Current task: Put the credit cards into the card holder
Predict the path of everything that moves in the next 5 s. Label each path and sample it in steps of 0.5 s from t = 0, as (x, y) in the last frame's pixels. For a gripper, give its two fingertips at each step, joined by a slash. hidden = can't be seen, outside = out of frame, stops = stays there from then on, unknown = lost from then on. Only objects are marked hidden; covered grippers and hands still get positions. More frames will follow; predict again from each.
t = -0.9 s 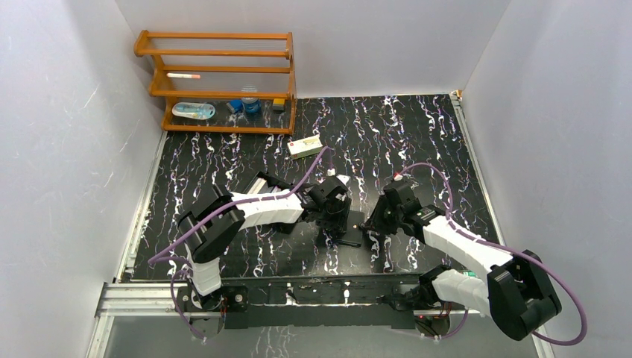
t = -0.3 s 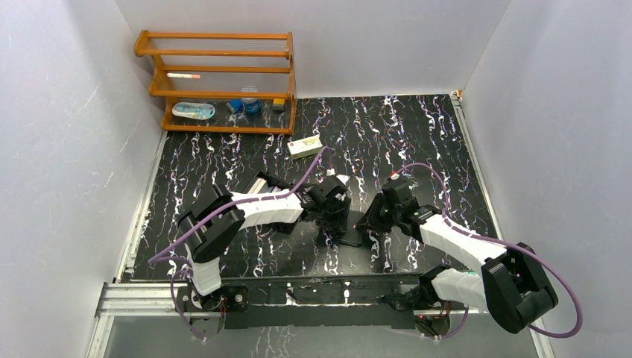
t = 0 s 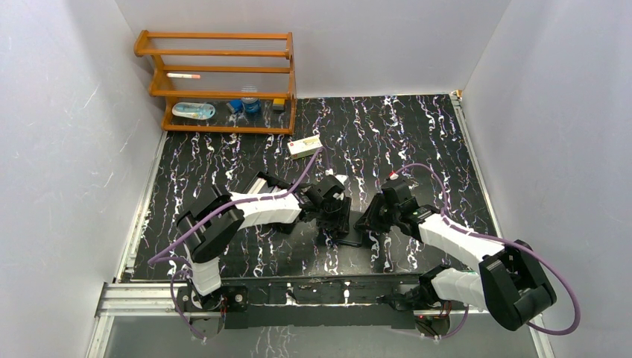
robot's left gripper: (336, 228)/(348, 230) (336, 225)/(346, 226) (335, 225)/(344, 227) stops

